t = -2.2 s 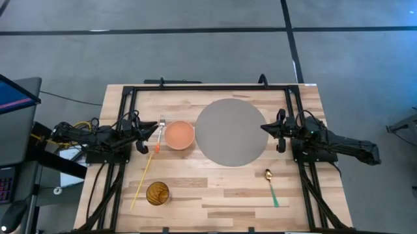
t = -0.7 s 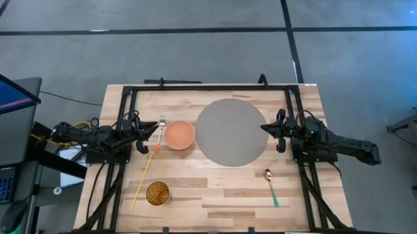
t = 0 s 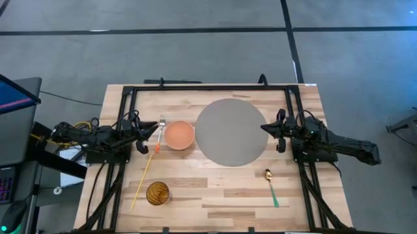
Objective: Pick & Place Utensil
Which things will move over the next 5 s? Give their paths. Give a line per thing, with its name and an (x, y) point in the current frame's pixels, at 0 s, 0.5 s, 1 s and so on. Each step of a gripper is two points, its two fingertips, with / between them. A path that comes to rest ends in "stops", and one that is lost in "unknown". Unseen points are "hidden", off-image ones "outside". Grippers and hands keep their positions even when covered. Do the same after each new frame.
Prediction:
robot's left gripper: (157, 122)/(158, 125) (157, 122)/(158, 125) (157, 124)/(158, 127) (156, 123)/(156, 126) (165, 124)/(166, 128) (166, 120)/(167, 124) (179, 114)/(181, 122) (190, 132)/(192, 138) (191, 140)/(193, 146) (185, 141)/(188, 148) (189, 146)/(189, 146)
robot's right gripper: (261, 127)/(261, 127) (261, 127)/(261, 127) (261, 127)/(261, 127) (264, 122)/(264, 122) (268, 123)/(268, 123) (238, 132)/(238, 127) (236, 129)/(236, 122) (239, 129)/(240, 123) stops

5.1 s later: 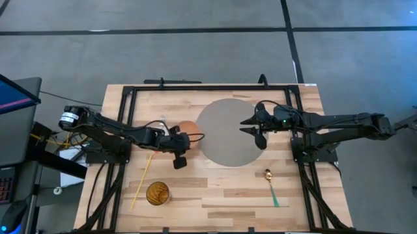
orange bowl: (184, 135) (204, 132) (223, 129) (230, 130) stops
robot's left gripper: (191, 147)/(191, 148) (209, 143)/(209, 143) (229, 141)/(229, 142) (229, 144)/(229, 144) (230, 143)/(230, 146) (231, 146)/(231, 151) (200, 128)/(201, 133) (168, 127)/(172, 130) (156, 134)/(160, 135) stops
robot's right gripper: (239, 129)/(240, 124) (241, 128)/(242, 123) (253, 128)/(254, 123) (253, 125)/(255, 121) stops

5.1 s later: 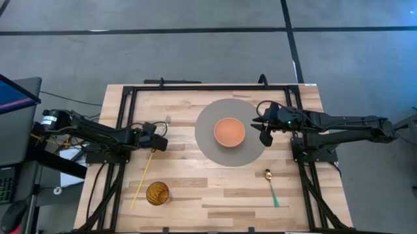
orange-handled fork: (161, 135) (168, 127) (181, 117) (208, 130) (214, 140) (214, 140) (213, 140) (212, 142) (214, 138) (221, 136) (221, 136)
robot's left gripper: (159, 136)/(160, 136) (170, 128)/(170, 128) (184, 115)/(184, 115) (213, 133)/(213, 133) (214, 139)/(214, 139) (211, 138)/(211, 138) (212, 143)/(212, 143) (212, 141)/(212, 141) (212, 136)/(213, 136) (216, 131)/(217, 132) (216, 126)/(216, 128)

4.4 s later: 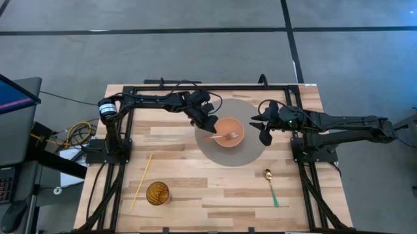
green-handled gold spoon: (272, 188) (272, 188) (272, 188) (272, 188) (272, 188) (271, 188) (271, 188) (267, 185) (259, 177) (246, 162) (242, 139)
robot's left gripper: (214, 132)/(216, 133) (216, 127)/(217, 129) (196, 130)/(196, 133) (174, 128)/(174, 131) (173, 128)/(173, 132) (173, 128)/(173, 132) (173, 125)/(173, 128) stops
robot's right gripper: (249, 123)/(251, 119) (249, 123)/(251, 119) (247, 131)/(249, 127) (245, 146)/(245, 143) (262, 170)/(264, 168) (274, 194)/(278, 193) (271, 194)/(274, 193) (272, 192)/(274, 191) (267, 188)/(267, 188) (248, 164)/(248, 164) (243, 140)/(243, 140)

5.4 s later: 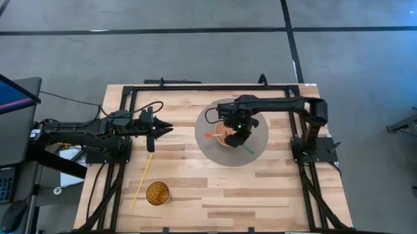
robot's left gripper: (173, 125)/(173, 128) (173, 125)/(173, 128) (173, 125)/(173, 128) (173, 125)/(173, 128) (173, 125)/(173, 128) (173, 125)/(173, 128) (173, 123)/(173, 126) (173, 125)/(173, 128) (181, 143)/(180, 147) (168, 165)/(167, 169) (164, 179)/(163, 182)
robot's right gripper: (241, 145)/(241, 145) (239, 139)/(239, 139) (238, 138)/(238, 138) (237, 141)/(237, 141) (235, 139)/(237, 138) (235, 137)/(237, 136) (239, 125)/(240, 122) (238, 140)/(238, 137) stops

